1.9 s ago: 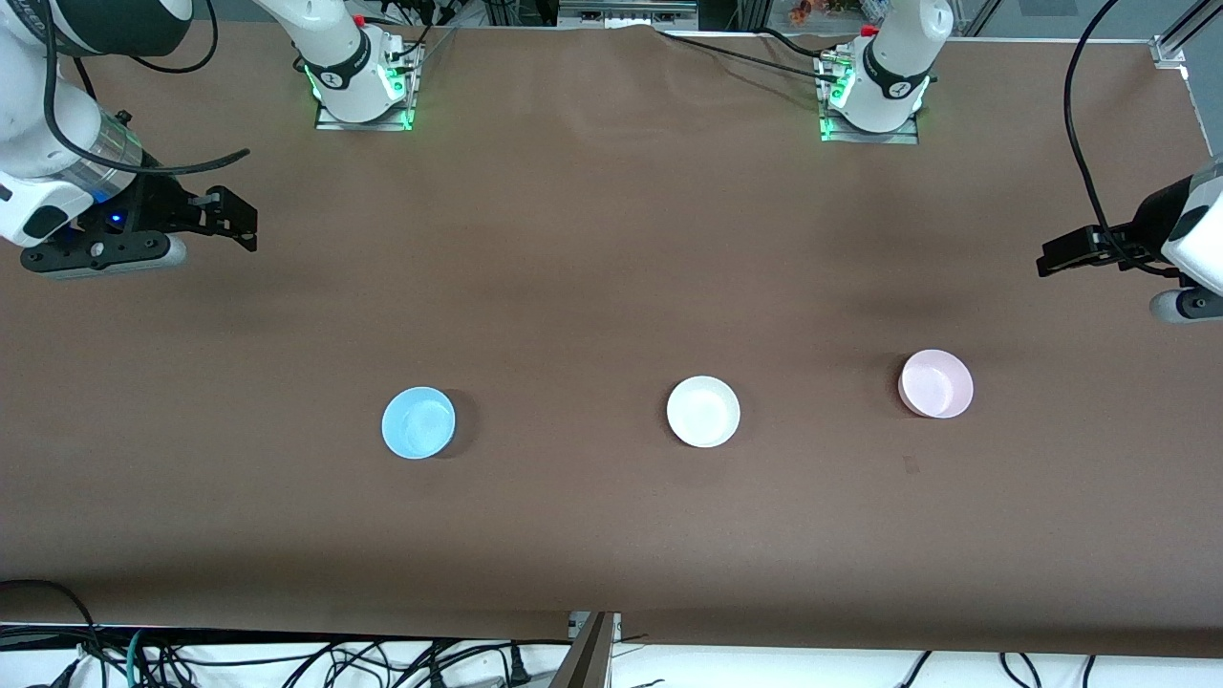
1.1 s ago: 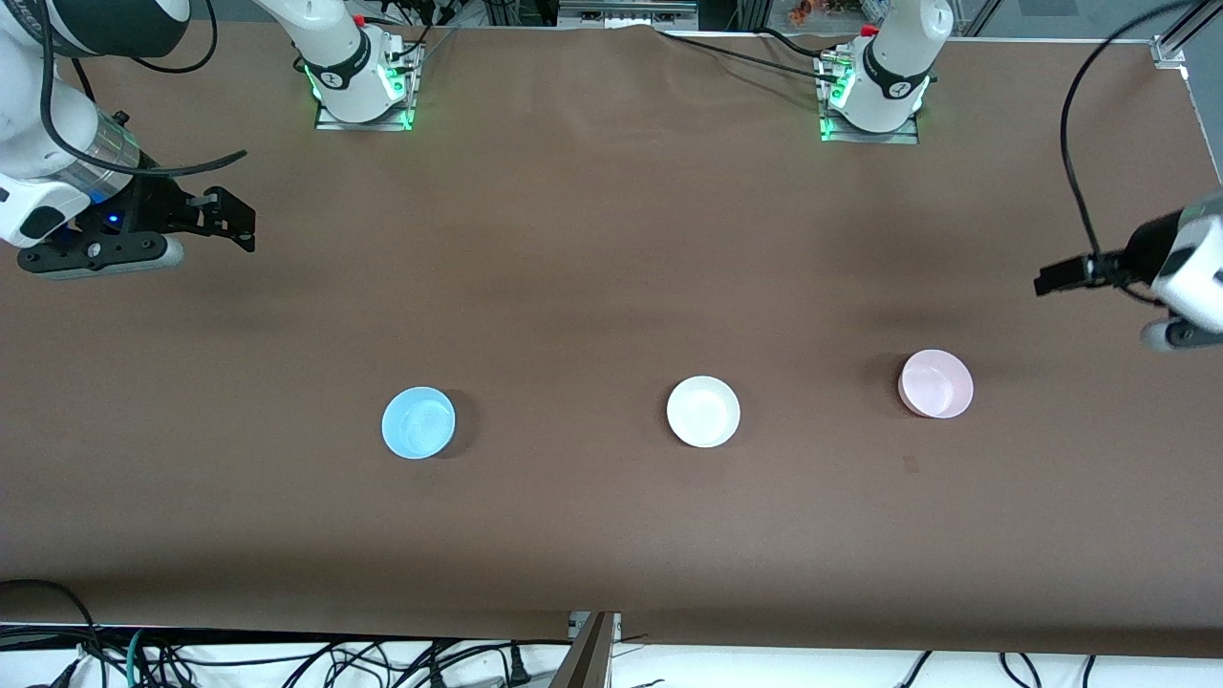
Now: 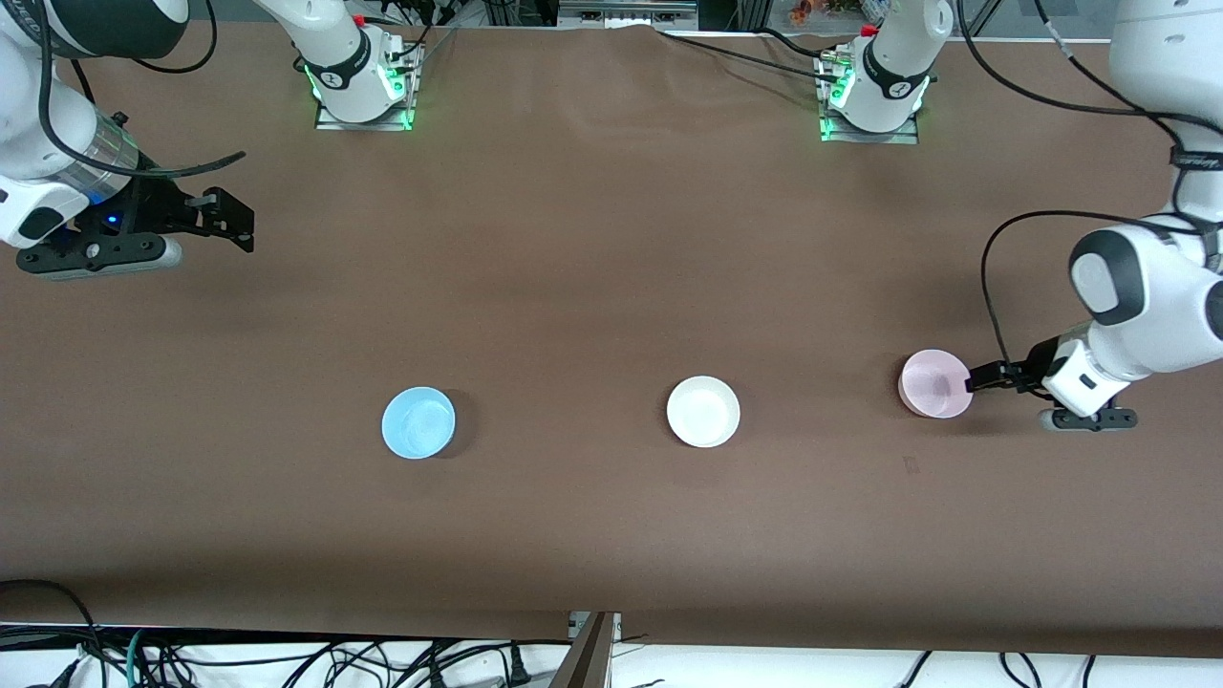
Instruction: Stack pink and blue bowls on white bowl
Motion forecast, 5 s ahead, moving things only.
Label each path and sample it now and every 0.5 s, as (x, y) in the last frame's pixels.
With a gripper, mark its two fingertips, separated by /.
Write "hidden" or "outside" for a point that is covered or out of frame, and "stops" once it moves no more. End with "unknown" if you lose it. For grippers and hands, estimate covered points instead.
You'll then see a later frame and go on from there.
pink bowl: (936, 384) (936, 384) (934, 384) (923, 399) (787, 419) (707, 413) stops
robot's left gripper: (969, 387)/(1016, 387) (946, 388)/(983, 389) (964, 387)/(968, 387) (953, 399)/(954, 399) (822, 415)/(824, 415) (739, 406)/(740, 406) stops
robot's right gripper: (173, 255)/(247, 247) (171, 255)/(246, 247) (172, 255)/(246, 247) (171, 255)/(246, 247) (171, 255)/(245, 248) (168, 257)/(242, 250) (163, 258)/(237, 252) (163, 258)/(237, 252) (163, 259)/(236, 253) (172, 266)/(245, 259) (197, 289)/(267, 280)

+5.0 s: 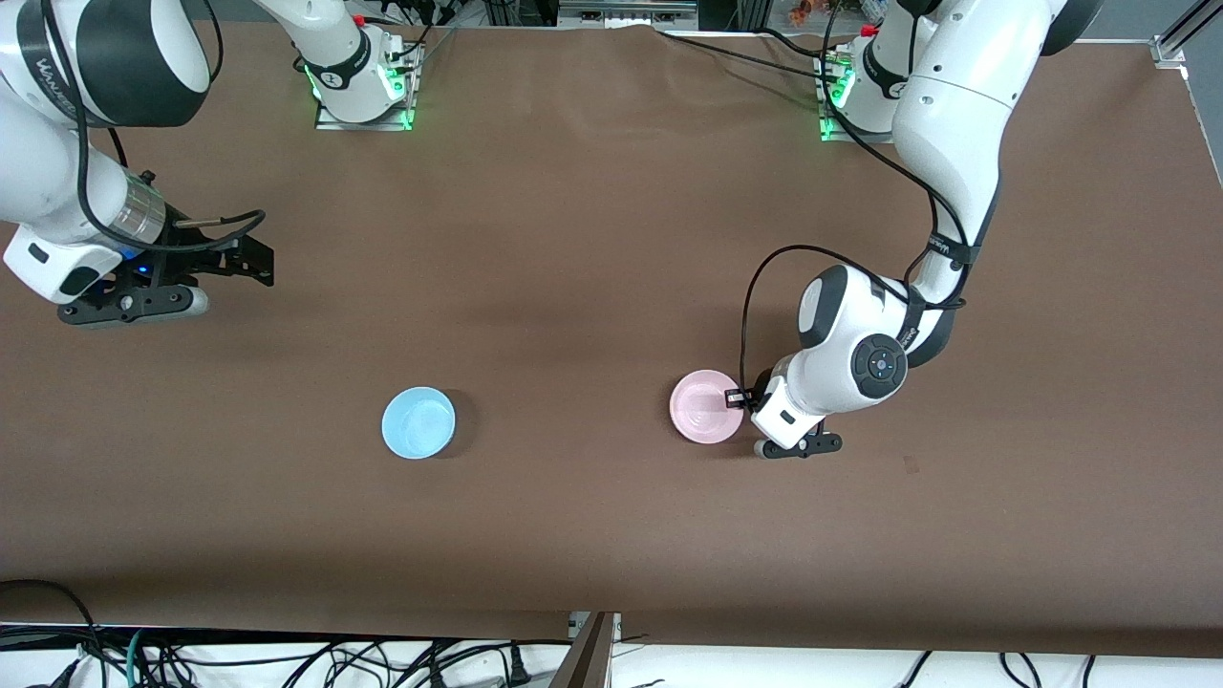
blue bowl: (419, 422) (419, 422) (419, 422) (419, 422) (425, 421) (473, 415) (573, 402) (684, 404) (709, 399) stops
robot's left gripper: (736, 402)/(737, 402) (727, 407)/(759, 403) (849, 407)/(905, 397) (1013, 337)/(1086, 327) (1049, 290)/(1127, 285) (1038, 291)/(1115, 287) stops
robot's right gripper: (197, 289)/(267, 280) (198, 302)/(268, 293) (261, 338)/(322, 328) (361, 418)/(413, 408) (365, 436)/(408, 429) (401, 425)/(404, 425) (536, 387)/(537, 387) (675, 383)/(676, 384) (685, 374)/(685, 375) stops

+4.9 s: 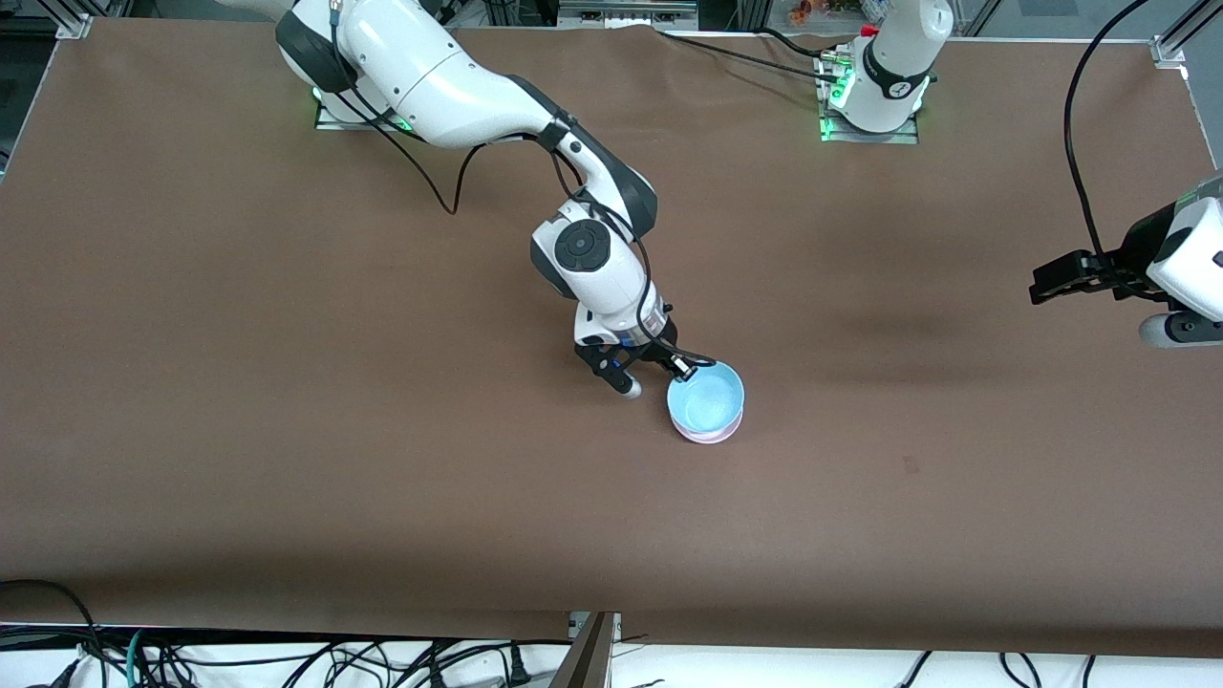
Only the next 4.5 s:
robot's right gripper: (681, 376)/(682, 377) (681, 379)/(682, 380) (681, 377)/(682, 378) (669, 374)/(690, 388) (636, 378)/(680, 402) (513, 379)/(569, 400) (361, 328)/(430, 333) (220, 250)/(294, 245) (174, 194)/(249, 191) (154, 180)/(232, 174)

